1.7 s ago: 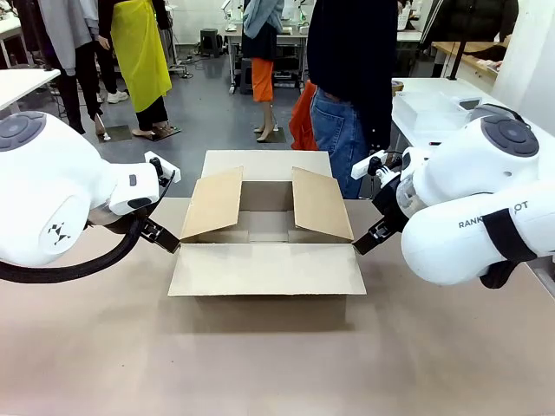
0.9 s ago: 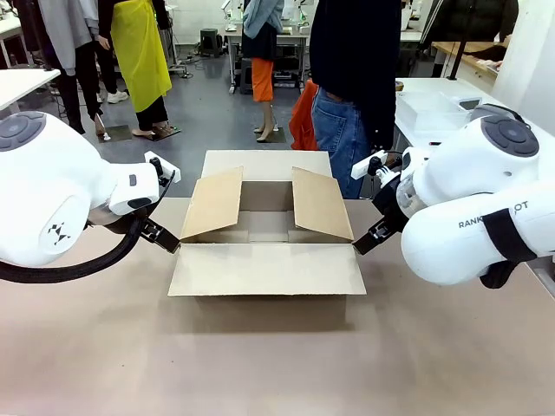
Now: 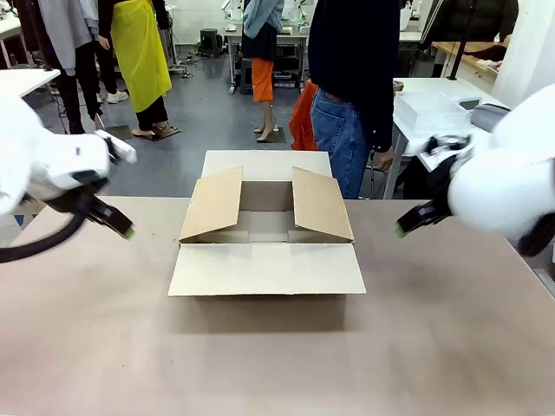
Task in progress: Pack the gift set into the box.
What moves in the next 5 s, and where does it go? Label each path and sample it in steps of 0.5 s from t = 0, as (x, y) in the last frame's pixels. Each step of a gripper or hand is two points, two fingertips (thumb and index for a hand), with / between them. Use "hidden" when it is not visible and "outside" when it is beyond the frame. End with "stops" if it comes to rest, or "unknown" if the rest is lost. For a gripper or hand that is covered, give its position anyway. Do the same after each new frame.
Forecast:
hand on the left: (388, 166)/(376, 170) (423, 130)/(414, 137) (463, 110)/(469, 115) (458, 109)/(465, 114) (454, 109)/(460, 112) outside outside outside outside outside outside
robot's left gripper: (125, 234)/(94, 216) outside outside outside (74, 143)/(68, 160) (179, 168)/(156, 179) (219, 174)/(182, 178) (249, 180)/(207, 176) (256, 196)/(216, 189) (247, 202)/(209, 193) (239, 206)/(200, 195)
robot's right gripper: (435, 220)/(402, 230) (548, 193)/(537, 163) outside outside (447, 182)/(428, 160) (365, 205)/(335, 195) (348, 185)/(312, 186) (346, 201)/(313, 205) stops

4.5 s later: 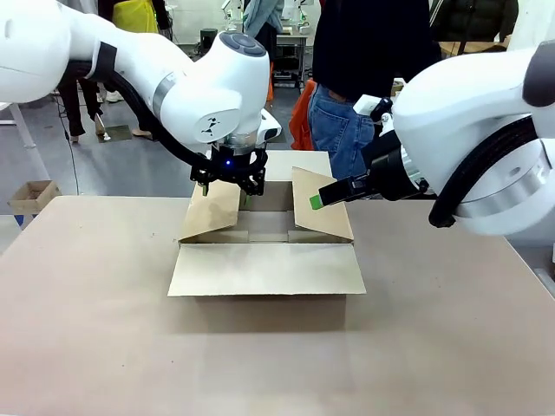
robot's left gripper: (247, 202)/(209, 193) (239, 206)/(200, 195) (231, 194)/(192, 183) (205, 173)/(163, 164) (176, 176)/(134, 175) (155, 192)/(116, 196) stops
robot's right gripper: (346, 198)/(313, 203) (346, 198)/(313, 203) (346, 198)/(313, 203) (346, 198)/(313, 203) (346, 198)/(313, 203) (346, 198)/(313, 203) (344, 209)/(309, 217) (341, 165)/(298, 183) (319, 181)/(279, 199) (312, 191)/(277, 207) (319, 185)/(285, 200)

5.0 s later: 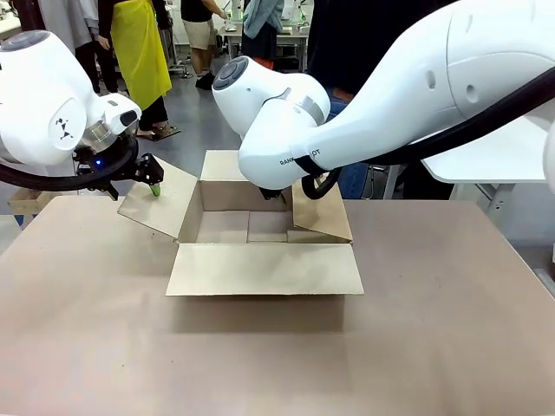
white plastic basket: hidden hidden hidden hidden hidden (401, 118) (388, 125) (375, 127) (362, 128) (299, 118) (263, 170)
gray pencil case: hidden hidden hidden hidden hidden hidden (383, 120) (372, 121) (362, 122) (303, 109) (268, 159)
white digital clock: hidden hidden hidden hidden hidden hidden hidden hidden (378, 130) (316, 122) (283, 173)
black pen: hidden hidden hidden hidden hidden hidden hidden hidden hidden (248, 114) (215, 170)
hand on the left: outside outside outside outside outside (380, 112)/(382, 123) (362, 115)/(369, 126) (340, 113)/(345, 126) (318, 111)/(322, 126) (253, 92)/(244, 100) (207, 142)/(196, 154)
hand on the right: outside outside outside outside (410, 89)/(416, 94) (401, 89)/(408, 97) (395, 95)/(402, 103) (391, 98)/(398, 106) (386, 101)/(393, 109) (349, 96)/(357, 114) (322, 140)/(333, 160)
robot's right gripper: (319, 185)/(285, 200) (336, 175)/(301, 189) (368, 161)/(329, 172) (402, 172)/(360, 171) (402, 194)/(362, 186) (400, 188)/(360, 181) stops

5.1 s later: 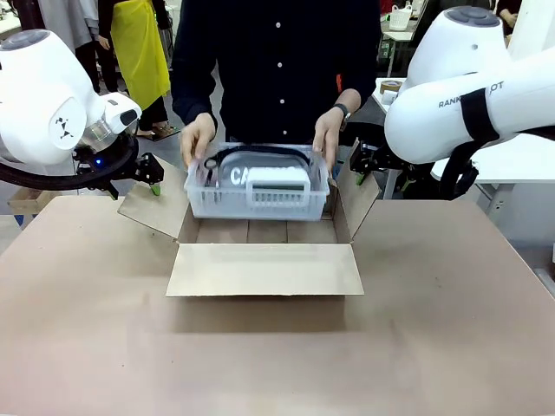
white plastic basket: (258, 183) (261, 222) (261, 222) (261, 222) (261, 222) (261, 222) (261, 222) (261, 222) (261, 222) (261, 222) hidden
gray pencil case: (263, 172) (265, 216) (265, 216) (265, 216) (265, 216) (265, 216) (265, 216) (265, 216) (265, 216) (265, 216) hidden
white digital clock: (277, 186) (280, 231) (280, 231) (280, 231) (280, 231) (280, 231) (280, 231) (280, 231) (280, 231) (280, 231) hidden
black pen: (207, 184) (212, 228) (212, 228) (212, 228) (212, 228) (212, 228) (212, 228) (212, 228) hidden hidden hidden
white marker with black cap: (218, 183) (224, 227) (224, 227) (224, 227) (224, 227) (224, 227) (224, 227) (224, 227) hidden hidden hidden
hand on the left: (199, 156)/(188, 168) (228, 194)/(194, 213) (262, 121)/(253, 129) outside outside outside (190, 172)/(186, 181) (202, 178)/(204, 190) (192, 195)/(198, 219) (176, 224)/(177, 252) (197, 224)/(183, 246)
hand on the right: (317, 151)/(329, 171) (312, 198)/(330, 217) (295, 131)/(303, 134) (330, 166)/(335, 179) (335, 187)/(342, 196) (348, 184)/(355, 190) (347, 178)/(348, 189) (324, 172)/(315, 193) (327, 172)/(331, 193) (310, 184)/(335, 202) (291, 186)/(309, 192)
robot's left gripper: (156, 192)/(117, 195) (156, 192)/(117, 195) (156, 192)/(117, 195) (150, 173)/(117, 187) (24, 147)/(39, 186) (30, 141)/(43, 178) (29, 146)/(41, 183) stops
robot's right gripper: (400, 188)/(360, 181) (400, 188)/(360, 181) (400, 188)/(360, 181) (405, 168)/(368, 154) (464, 175)/(457, 138) (467, 189)/(461, 152) (470, 185)/(464, 147) stops

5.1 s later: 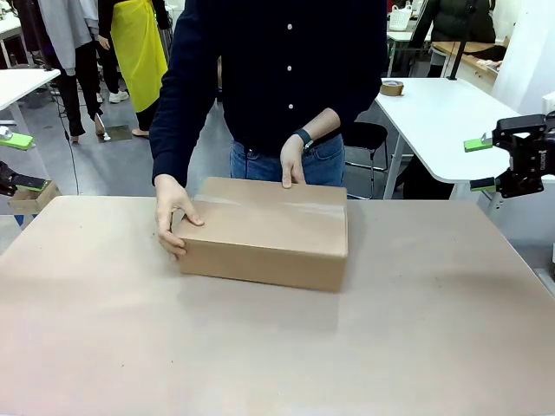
brown cardboard box: (264, 233) (272, 248) (271, 250) (268, 250) stops
hand on the left: (201, 224)/(184, 245) (227, 194)/(195, 194) (233, 187)/(201, 191) (234, 187)/(206, 201) (235, 186)/(209, 206) (235, 186)/(209, 206) (235, 186)/(209, 206) (235, 187)/(209, 205) (236, 187)/(209, 203) (235, 186)/(210, 200) (234, 182)/(213, 192)
hand on the right: (287, 186)/(304, 190) (312, 222)/(330, 238) (313, 215)/(330, 235) (308, 198)/(324, 219) (305, 188)/(322, 209) (305, 189)/(322, 208) (305, 189)/(322, 207) (306, 189)/(321, 206) (306, 189)/(321, 205) (307, 187)/(321, 201) (308, 183)/(320, 194)
robot's left gripper: (29, 147)/(41, 184) (29, 147)/(41, 184) (29, 147)/(41, 184) (43, 147)/(58, 180) (176, 174)/(184, 165) (182, 180)/(188, 164) (217, 200)/(223, 173) (227, 238)/(235, 208) (227, 239)/(231, 210) stops
robot's right gripper: (470, 185)/(464, 148) (470, 185)/(464, 148) (470, 185)/(464, 148) (451, 182)/(446, 148) (331, 172)/(328, 172) (329, 175)/(331, 185) (284, 195)/(289, 222) (283, 213)/(285, 237) (293, 212)/(295, 234) (299, 209)/(301, 231) (299, 209)/(301, 231)

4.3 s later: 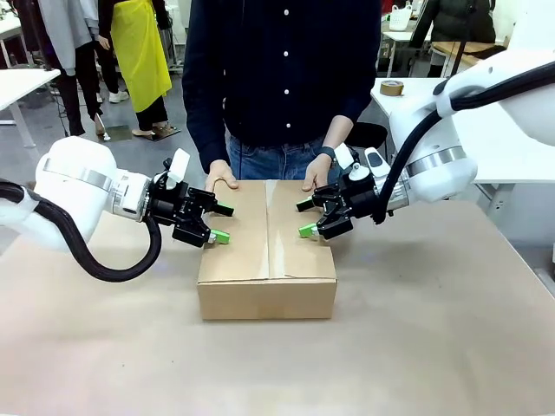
brown tape roll: (392, 88) (392, 88) (392, 88) (392, 88) (392, 88) (397, 87) (379, 95) (324, 114) (283, 118) (281, 133) (275, 146)
hand on the left: (236, 187)/(209, 203) (235, 184)/(212, 195) (233, 180)/(215, 187) (232, 178)/(217, 183) outside (340, 164)/(335, 173) (343, 138)/(338, 147) (310, 123)/(306, 131) (250, 77)/(244, 86) (272, 201)/(265, 211) (273, 266)/(266, 275)
hand on the right: (306, 189)/(321, 204) (308, 185)/(320, 197) (309, 180)/(320, 190) (324, 167)/(333, 174) (361, 121)/(362, 129) (384, 88)/(388, 93) (372, 89)/(382, 94) (326, 99)/(328, 120) (281, 91)/(290, 115) (279, 116)/(290, 135) (273, 133)/(286, 150)

